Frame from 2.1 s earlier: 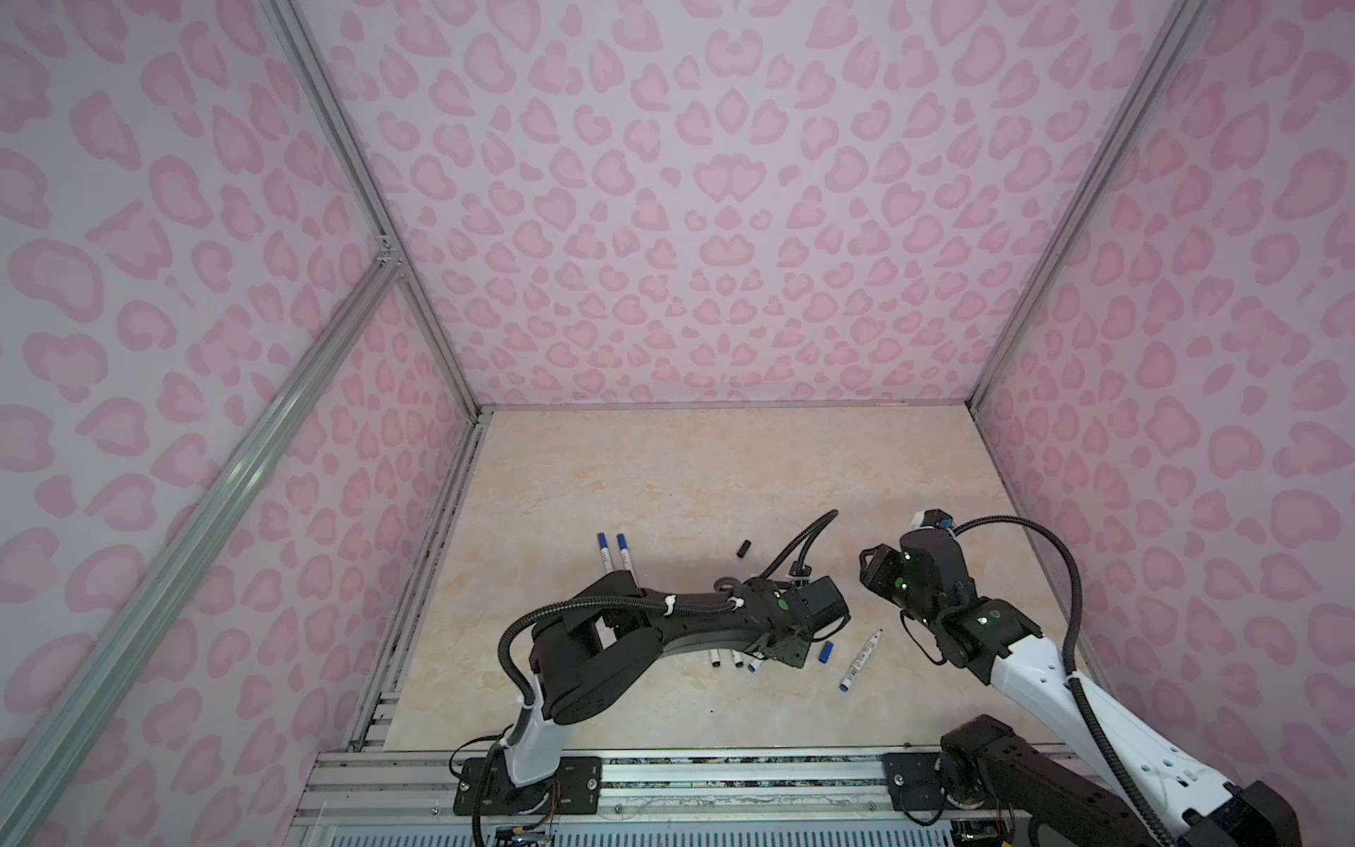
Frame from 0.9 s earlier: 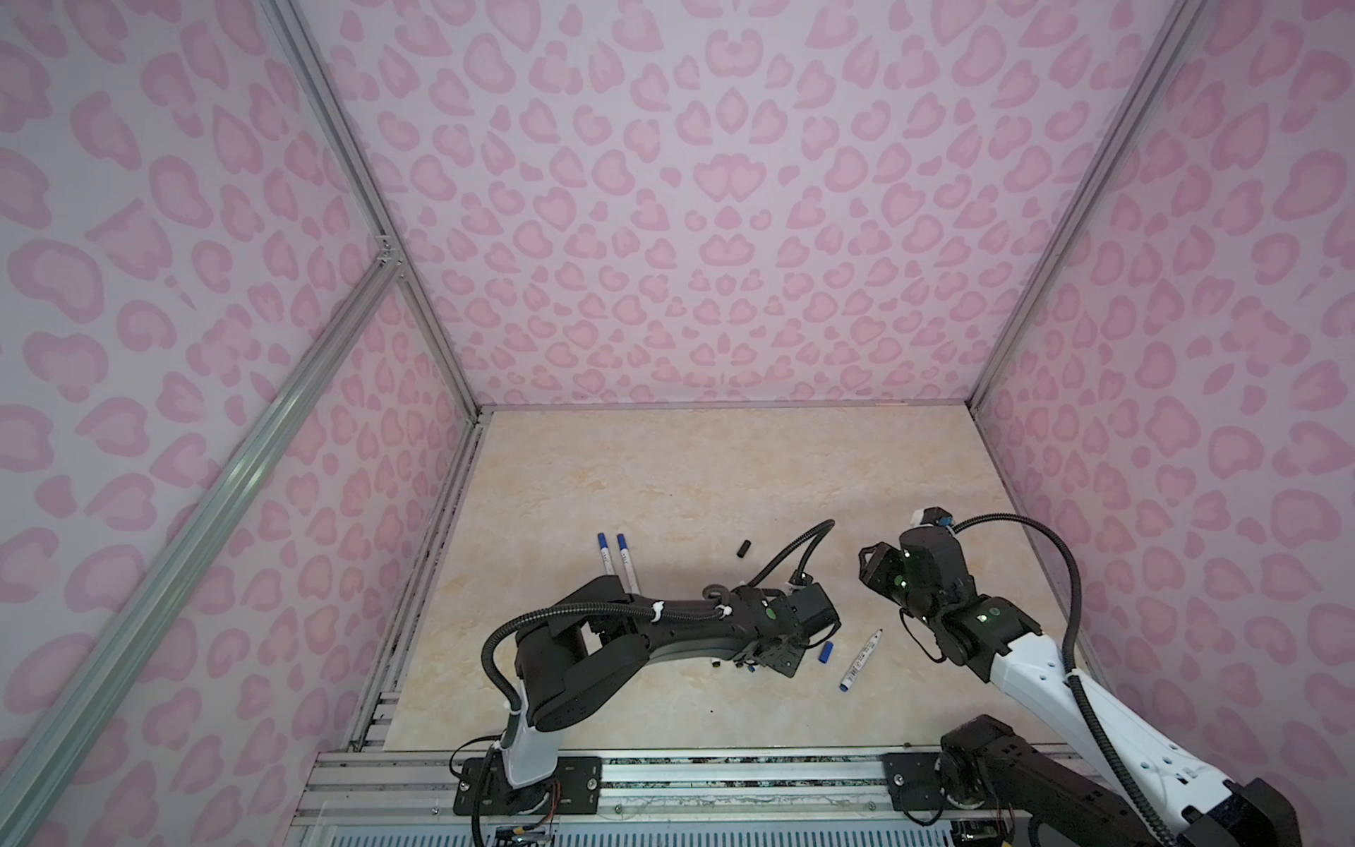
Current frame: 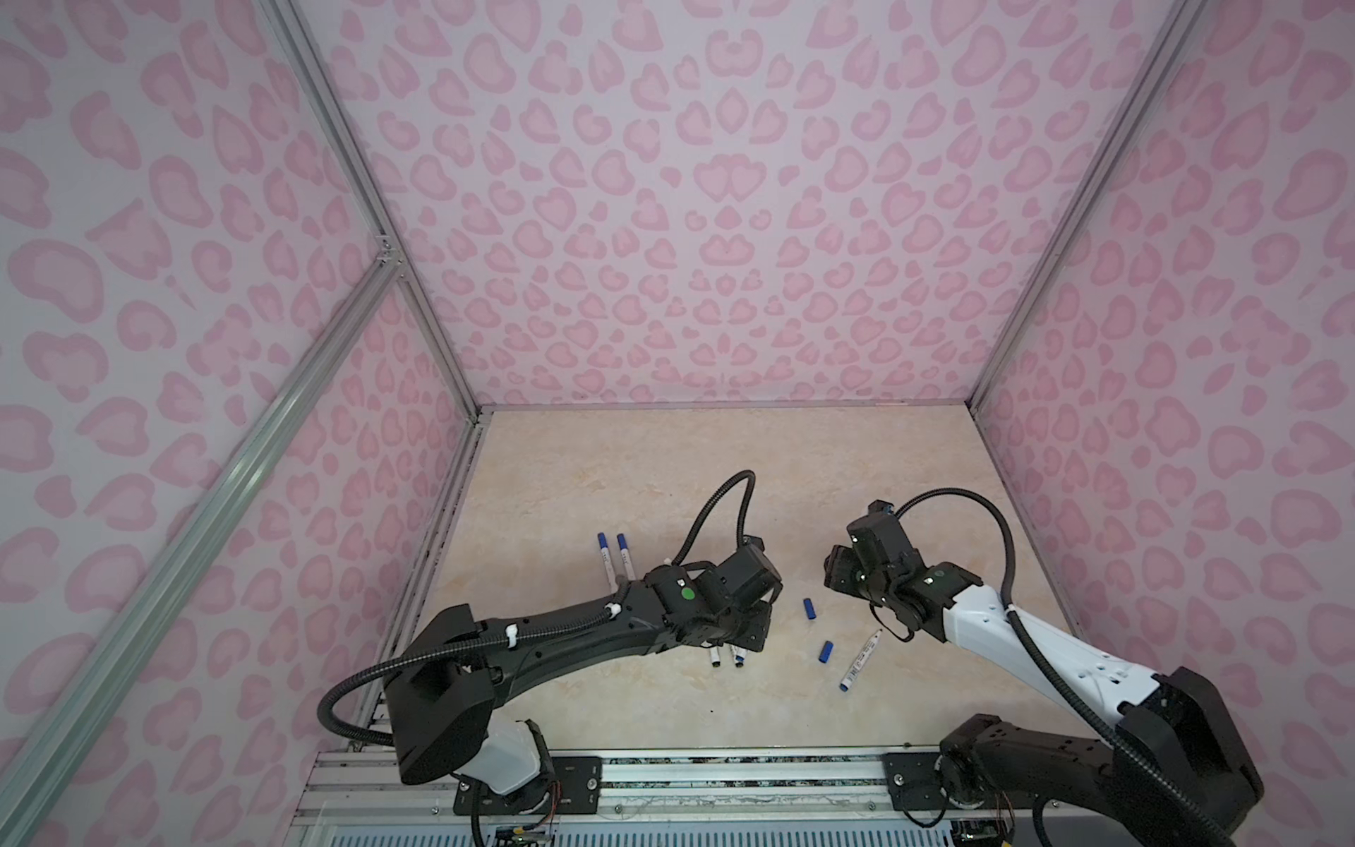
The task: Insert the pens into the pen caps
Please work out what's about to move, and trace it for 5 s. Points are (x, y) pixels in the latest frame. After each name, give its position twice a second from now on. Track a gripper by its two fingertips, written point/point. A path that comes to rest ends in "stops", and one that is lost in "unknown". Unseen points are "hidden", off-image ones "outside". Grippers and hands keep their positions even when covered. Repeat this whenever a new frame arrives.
white marker pen: (758, 616) hidden hidden hidden hidden (762, 613) (762, 608) (758, 605) (751, 603) (745, 597) (744, 589)
blue pen cap: (809, 608) hidden hidden hidden hidden (814, 555) (788, 557) (774, 561) (766, 563) (760, 561) (759, 552)
robot's left gripper: (752, 621)/(758, 623) (731, 614)/(737, 615) (728, 609)/(733, 611) (728, 608)/(734, 609) (738, 614)/(744, 616) (770, 625)/(775, 628) (766, 617)/(771, 619) (759, 613)/(764, 615) (751, 608)/(756, 610) (748, 602)/(753, 604) (748, 592)/(752, 594)
robot's right gripper: (827, 563)/(858, 572) (805, 591)/(830, 593) (800, 600)/(822, 600) (803, 602)/(811, 601) (815, 578)/(819, 579) (820, 528)/(823, 530) (783, 538)/(786, 541) (776, 545)/(779, 547) (769, 548)/(771, 550) stops

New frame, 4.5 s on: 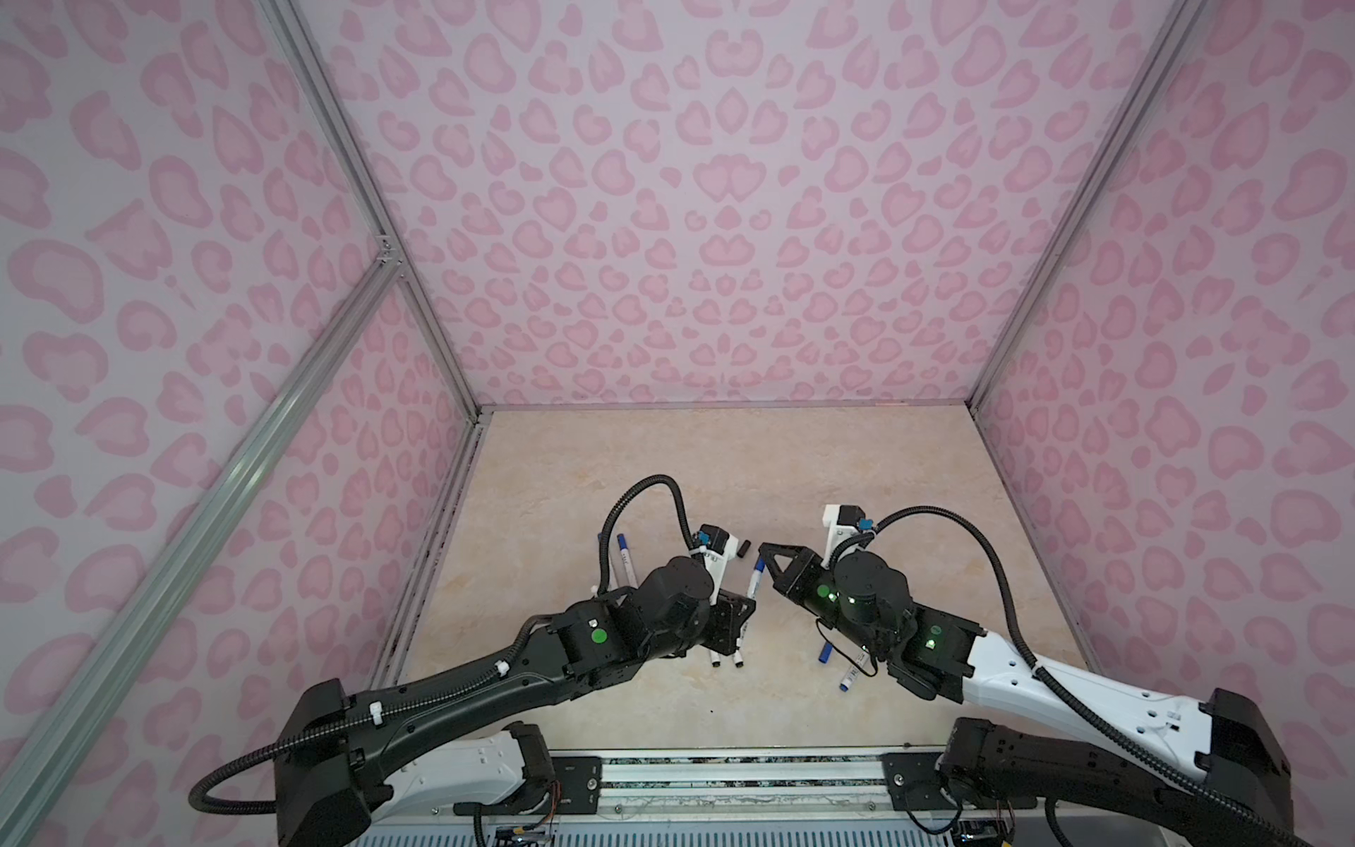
white marker pen: (745, 597) (744, 589) (743, 582) (736, 579) (730, 570) (725, 562) stops
blue pen cap: (760, 561) (759, 552) (758, 544) (753, 540) (759, 532) (765, 524) (769, 515) (758, 509) (749, 510) stops
robot's left gripper: (748, 602)/(753, 604) (748, 593)/(752, 594) (747, 580)/(752, 582) (736, 574)/(741, 576) (729, 573)/(734, 575) (730, 562)/(735, 564) stops
robot's right gripper: (762, 548)/(765, 550) (764, 542)/(766, 543) (765, 532)/(767, 534) (757, 528)/(760, 529) (751, 526)/(753, 527) (754, 509)/(756, 511) (772, 506)/(774, 508) (758, 494)/(760, 495) (753, 494)/(755, 495) stops

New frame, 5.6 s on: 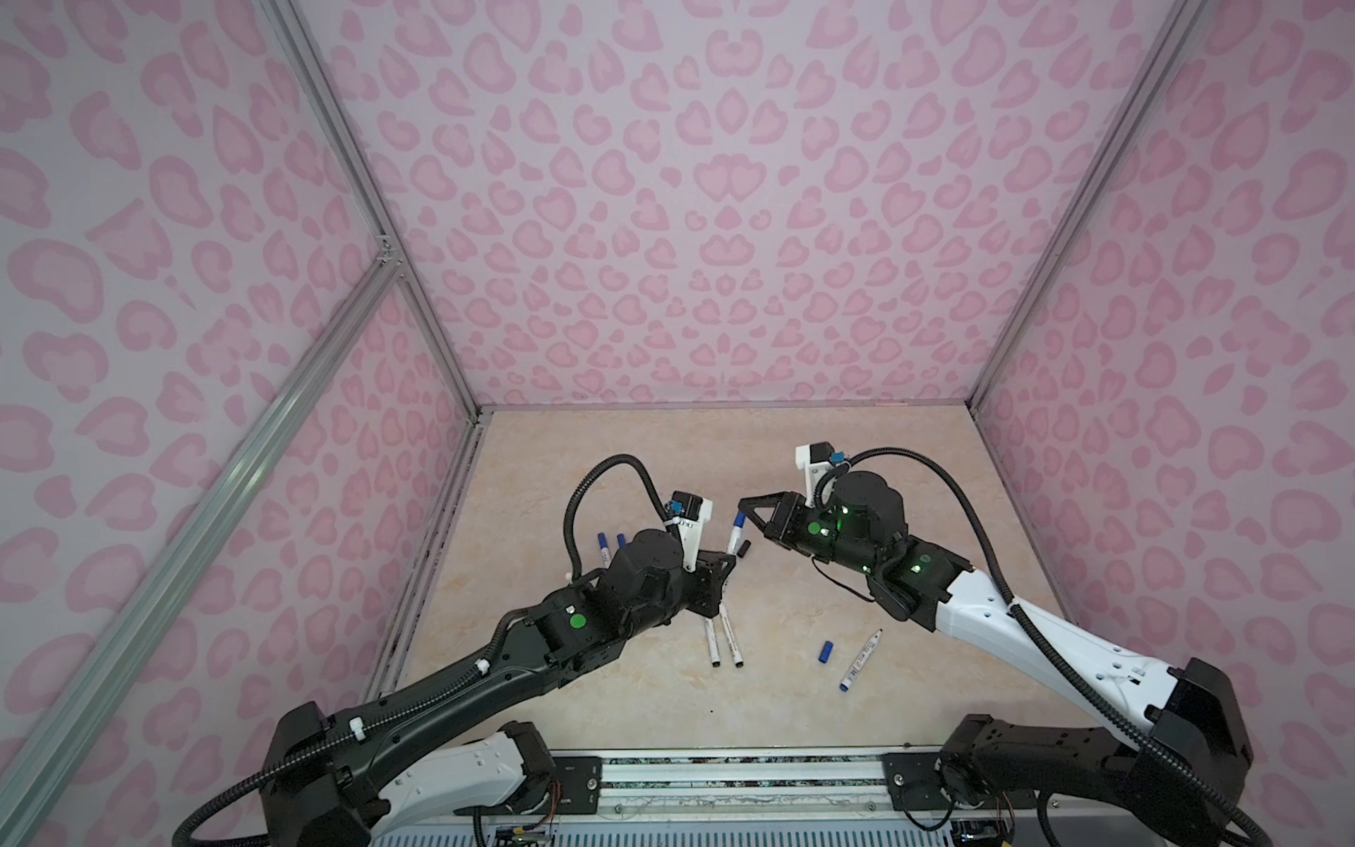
white marker pen: (726, 557) (723, 558) (718, 558) (714, 550) (715, 550) (712, 538) stops
blue pen cap: (739, 519) (736, 520) (730, 519) (727, 509) (730, 511) (724, 493) stops
robot's left gripper: (728, 557)/(734, 559) (726, 559)/(731, 561) (721, 559)/(726, 560) (717, 544)/(723, 546) (716, 545)/(722, 546) (713, 535)/(719, 537) stops
robot's right gripper: (740, 505)/(743, 506) (739, 508)/(741, 509) (734, 510)/(736, 512) (730, 495)/(733, 497) (731, 498)/(734, 498) (728, 504)/(736, 507) (725, 496)/(742, 504) (718, 482)/(734, 490) (708, 475)/(717, 480) stops

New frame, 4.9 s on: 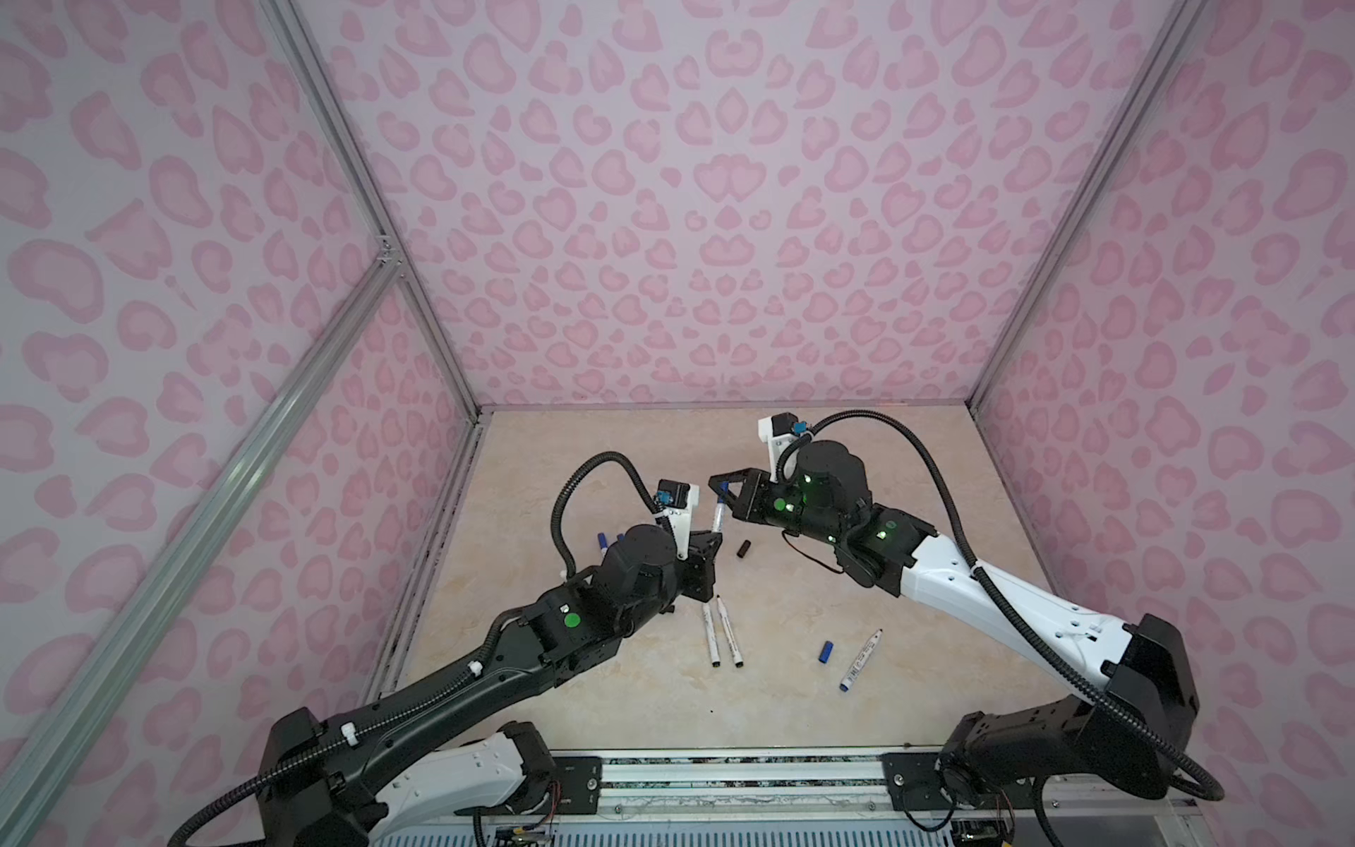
white marker pen: (714, 534) (713, 536) (712, 539) (712, 543) (714, 547) (706, 549) (681, 552) (657, 554) (646, 565) hidden hidden
robot's left gripper: (714, 534)/(720, 535) (717, 532)/(722, 534) (714, 526)/(719, 528) (707, 533)/(712, 534) (717, 538)/(721, 538) (709, 526)/(713, 526) (666, 515)/(671, 514) (650, 542)/(655, 541) (647, 564)/(651, 563) (638, 563)/(662, 558) (662, 546)/(693, 544)
robot's right gripper: (711, 483)/(714, 483) (715, 484)/(718, 485) (710, 479)/(713, 480) (710, 492)/(713, 493) (719, 493)/(722, 495) (707, 501)/(718, 505) (780, 504)/(810, 517) (814, 551)/(842, 560) (824, 561)/(852, 570) (832, 561)/(865, 573) (826, 611)/(848, 616)

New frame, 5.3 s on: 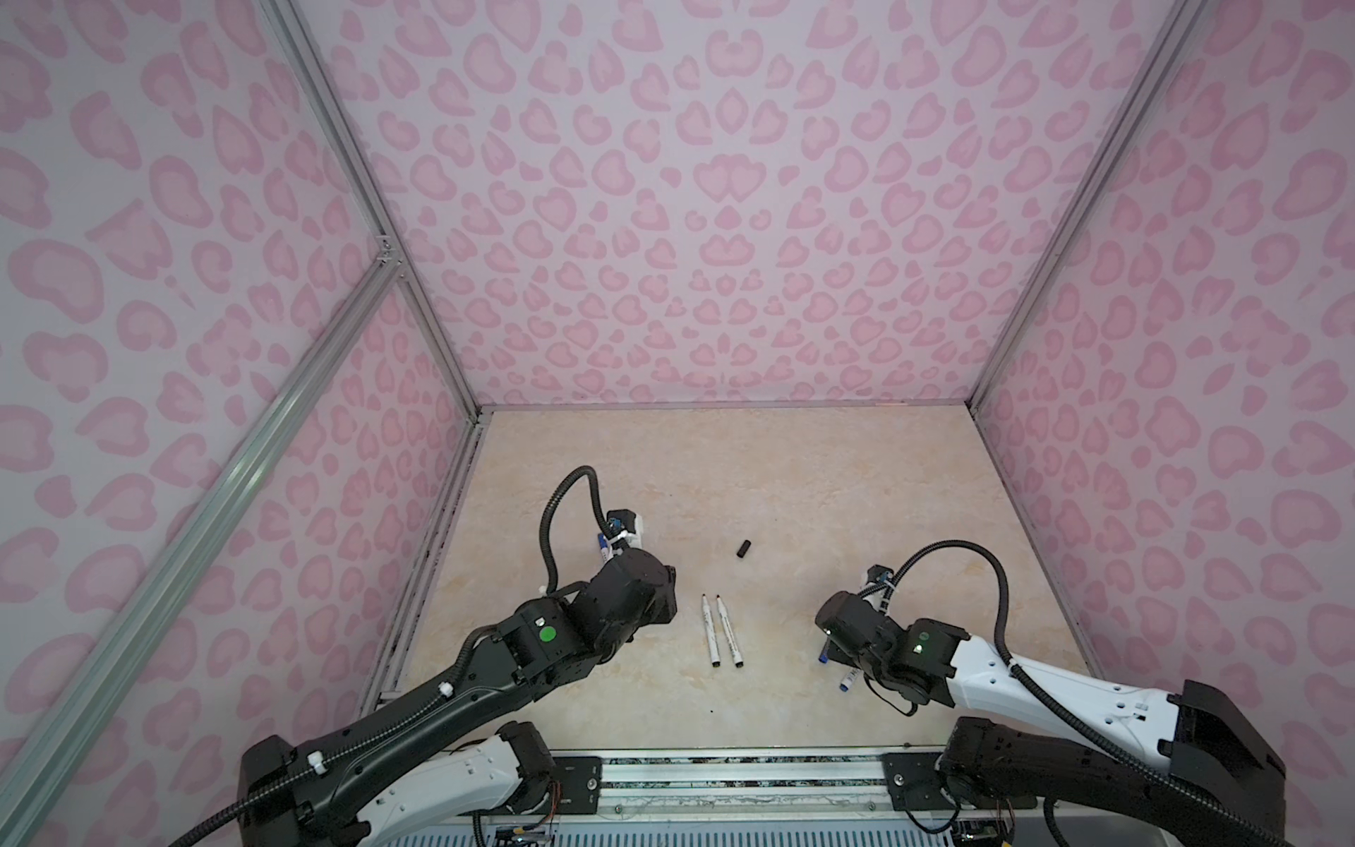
robot's left gripper: (642, 573)/(675, 572) (786, 625)/(811, 636) (866, 642)/(893, 658) (852, 647)/(876, 662) (855, 643)/(863, 648) (849, 635)/(855, 639) (810, 587)/(817, 589) (728, 570)/(735, 571) (718, 580)/(724, 582) stops
robot's right gripper: (834, 629)/(854, 636) (905, 578)/(927, 592) (963, 593)/(981, 612) (962, 593)/(980, 611) (962, 587)/(979, 606) (969, 589)/(988, 610) (938, 577)/(961, 595) (857, 626)/(874, 631) (833, 635)/(852, 640) (816, 643)/(835, 648) (822, 647)/(840, 652)

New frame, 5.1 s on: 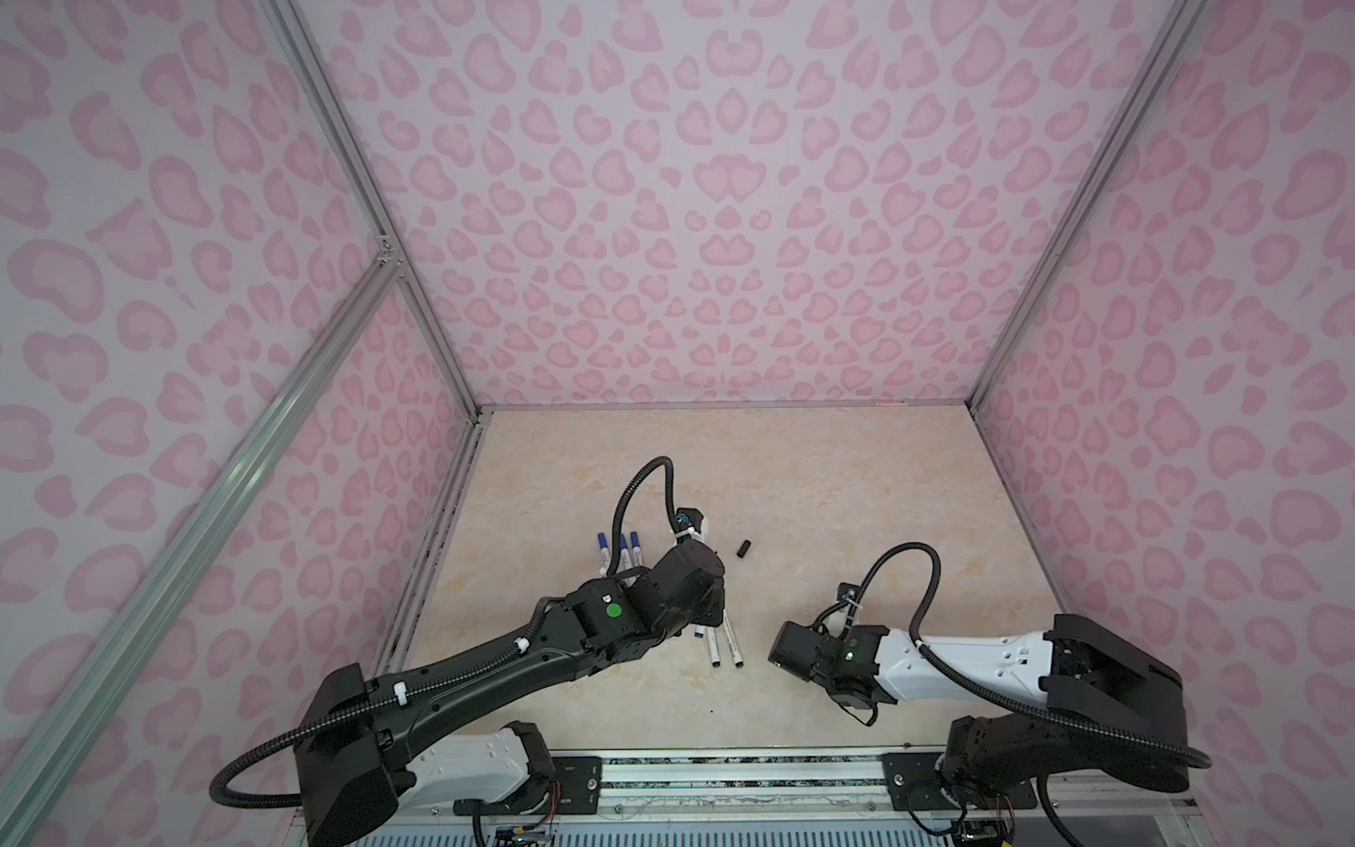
white marker pen: hidden hidden hidden hidden (752, 612) (770, 610) (791, 610) (797, 608) (799, 594) stops
blue pen cap: hidden hidden hidden hidden hidden hidden hidden (882, 541) (859, 533) (838, 529) (830, 529)
robot's left gripper: (710, 579)/(717, 580) (709, 579)/(716, 580) (708, 578)/(715, 579) (709, 579)/(716, 580) (743, 597)/(749, 599) (779, 600)/(784, 604) (799, 599)/(805, 604) (808, 599)/(813, 603) (806, 578)/(811, 581) stops
robot's right gripper: (823, 648)/(840, 653) (822, 647)/(835, 651) (822, 650)/(835, 654) (827, 648)/(833, 650) (847, 610)/(852, 612) (893, 561)/(897, 565) (890, 547)/(894, 550) (886, 522)/(889, 525) (852, 518)/(854, 520) (836, 517)/(838, 518) (822, 519)/(824, 520)

